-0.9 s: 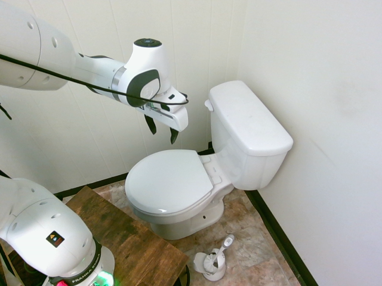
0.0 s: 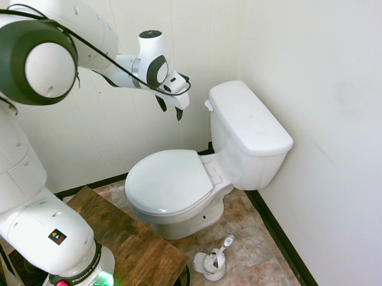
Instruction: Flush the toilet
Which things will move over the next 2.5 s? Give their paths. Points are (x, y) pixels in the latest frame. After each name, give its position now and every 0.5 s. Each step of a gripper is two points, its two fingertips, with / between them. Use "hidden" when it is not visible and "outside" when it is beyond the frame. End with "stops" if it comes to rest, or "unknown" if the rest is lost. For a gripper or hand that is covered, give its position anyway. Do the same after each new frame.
robot gripper: (165, 111)/(178, 120) (183, 101)/(195, 110) (198, 97)/(205, 102) (204, 97)/(208, 100) (207, 102)/(208, 104) (207, 105)/(208, 107)

